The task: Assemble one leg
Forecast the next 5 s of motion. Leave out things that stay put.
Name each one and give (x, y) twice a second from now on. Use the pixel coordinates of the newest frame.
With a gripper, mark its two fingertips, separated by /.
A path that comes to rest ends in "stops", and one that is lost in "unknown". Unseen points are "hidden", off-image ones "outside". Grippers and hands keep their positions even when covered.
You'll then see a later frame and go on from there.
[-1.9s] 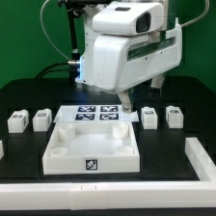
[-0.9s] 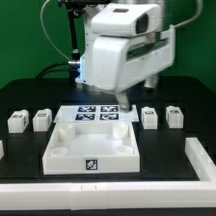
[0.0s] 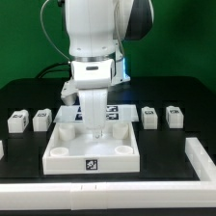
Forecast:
white square tabletop: (92, 148) (92, 148) (90, 151) (95, 153) (147, 161) (149, 162) stops
gripper: (98, 137)/(98, 123) (97, 136)/(97, 127) (96, 132)/(96, 131) (99, 133)/(99, 132) (141, 142)/(141, 140) (146, 144)/(145, 143) (147, 150)/(144, 138) (147, 152)/(144, 136) (150, 130)/(153, 117) (169, 108)/(188, 99) (169, 110)/(199, 105)

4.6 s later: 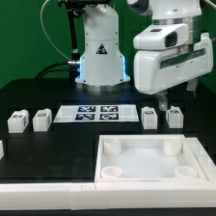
white table leg with tags: (174, 117) (174, 117) (174, 117) (174, 117) (174, 117) (174, 117) (177, 117) (178, 115) (176, 92) (175, 91) (181, 91)
gripper: (167, 108)/(189, 100) (168, 110)/(198, 106) (165, 108)/(195, 105) (170, 106)/(199, 104) (170, 114)/(198, 112) (166, 117)/(194, 116) (174, 117)/(186, 116) (174, 117)/(186, 116) (169, 86)/(182, 84) (168, 97)/(183, 94) (171, 85)/(188, 82)

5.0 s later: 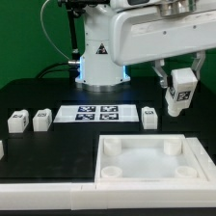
white table leg with tags: (181, 91) (188, 98) (195, 105) (196, 118) (191, 136) (191, 146) (192, 149) (191, 150) (189, 150) stops
gripper: (171, 85)/(188, 82) (167, 83)/(186, 80) (175, 81)/(196, 78) (187, 110)/(206, 107) (176, 126)/(195, 123) (179, 134)/(198, 130) (180, 140)/(199, 137) (174, 142)/(205, 136) (169, 143)/(210, 135) (168, 127)/(210, 119) (167, 134)/(210, 124)

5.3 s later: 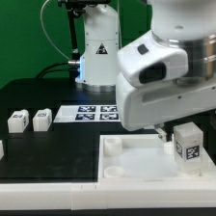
gripper: (170, 138)/(212, 126) (175, 146)/(209, 137) (181, 141)/(202, 141) (184, 137)/(201, 142) (178, 136)/(205, 145) (175, 138)/outside (174, 146)/(209, 132) (184, 142)/(203, 137) (178, 140)/(198, 143) (179, 138)/(189, 146) (185, 133)/(200, 145)

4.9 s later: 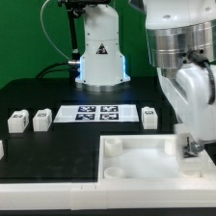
white table leg with tags: (189, 150) (188, 149) (188, 149) (191, 149) (193, 150) (194, 150) (191, 150) (191, 150) (191, 150) (193, 149) (195, 151)
gripper: (188, 136)/(194, 145) (176, 134)/(214, 144) (166, 142)/(212, 140) (180, 141)/(202, 142) (187, 138)/(200, 145) (190, 138)/(196, 147) (180, 135)/(210, 150) (172, 140)/outside (173, 142)/outside (186, 140)/(206, 144) (192, 141)/(201, 149)

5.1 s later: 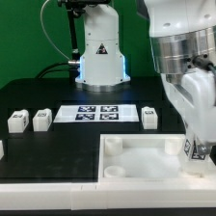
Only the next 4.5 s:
white table leg with tags: (196, 151) (193, 151) (191, 151) (190, 151) (191, 151) (191, 152) (191, 152) stops
gripper: (195, 141)/(201, 149) (192, 139)/(204, 153) (179, 138)/outside (171, 144)/outside (183, 143)/(203, 145) (185, 142)/(193, 150) (185, 140)/(203, 150) (175, 143)/outside (170, 146)/(214, 144) (180, 143)/(200, 145)

